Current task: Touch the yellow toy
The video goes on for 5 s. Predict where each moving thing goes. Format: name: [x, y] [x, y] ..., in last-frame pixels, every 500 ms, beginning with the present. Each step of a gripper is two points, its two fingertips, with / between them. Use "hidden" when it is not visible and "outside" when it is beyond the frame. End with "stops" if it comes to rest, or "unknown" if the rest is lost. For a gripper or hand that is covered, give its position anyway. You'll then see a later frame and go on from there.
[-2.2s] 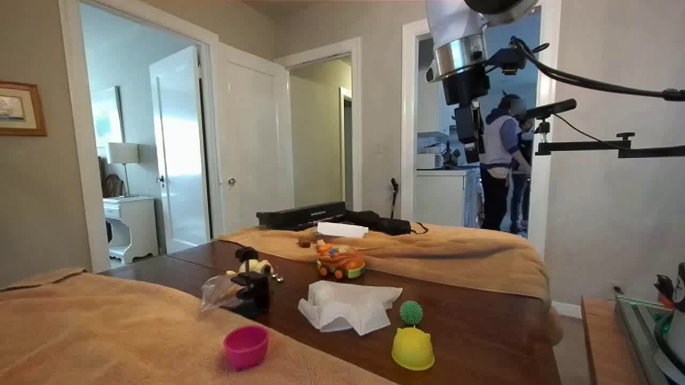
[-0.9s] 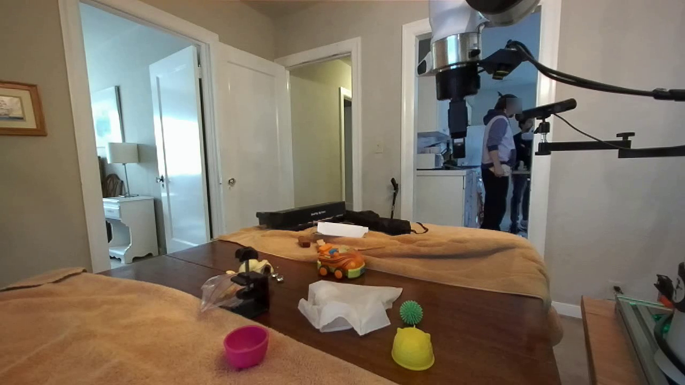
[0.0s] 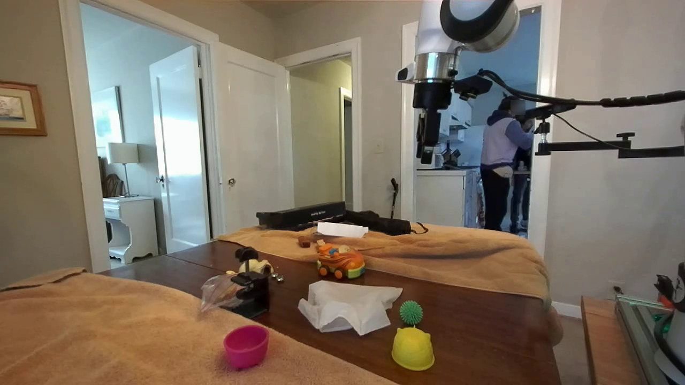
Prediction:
gripper: [421, 158]/[425, 164] [410, 159]/[412, 166] [387, 175]/[373, 182] [373, 183]/[354, 189] [366, 185]/[348, 191] [341, 194]/[321, 200] [318, 201]/[297, 208] [299, 206]/[276, 213] [293, 207]/[271, 214] [299, 207]/[273, 213] [294, 224]/[264, 227]

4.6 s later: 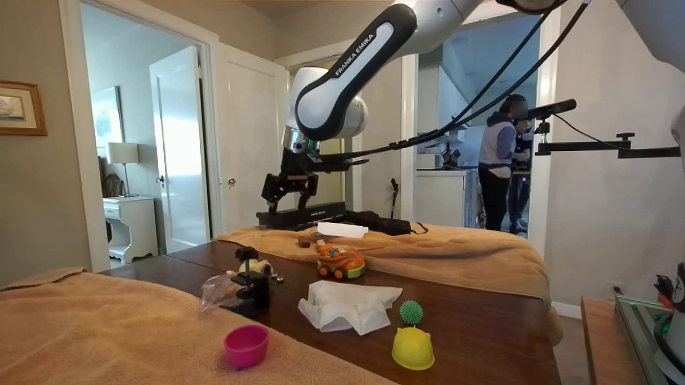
gripper: [300, 211]/[273, 215] [291, 226]/[260, 230] [281, 240]/[249, 246] [275, 251]/[243, 258] [268, 257]/[237, 266] [264, 261]/[234, 270] [255, 265]/[238, 270] [250, 267]/[242, 269] [251, 266]/[245, 268] stops

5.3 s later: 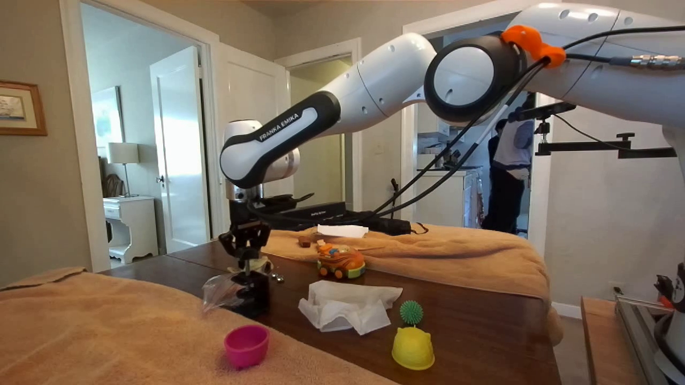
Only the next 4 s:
gripper: [254, 263]/[244, 267] [261, 255]/[236, 265] [255, 236]/[224, 247] [252, 198]/[217, 204] [270, 192]/[236, 198] [290, 191]/[258, 196] [323, 190]/[295, 195] [334, 191]/[307, 196] [334, 191]/[309, 197]

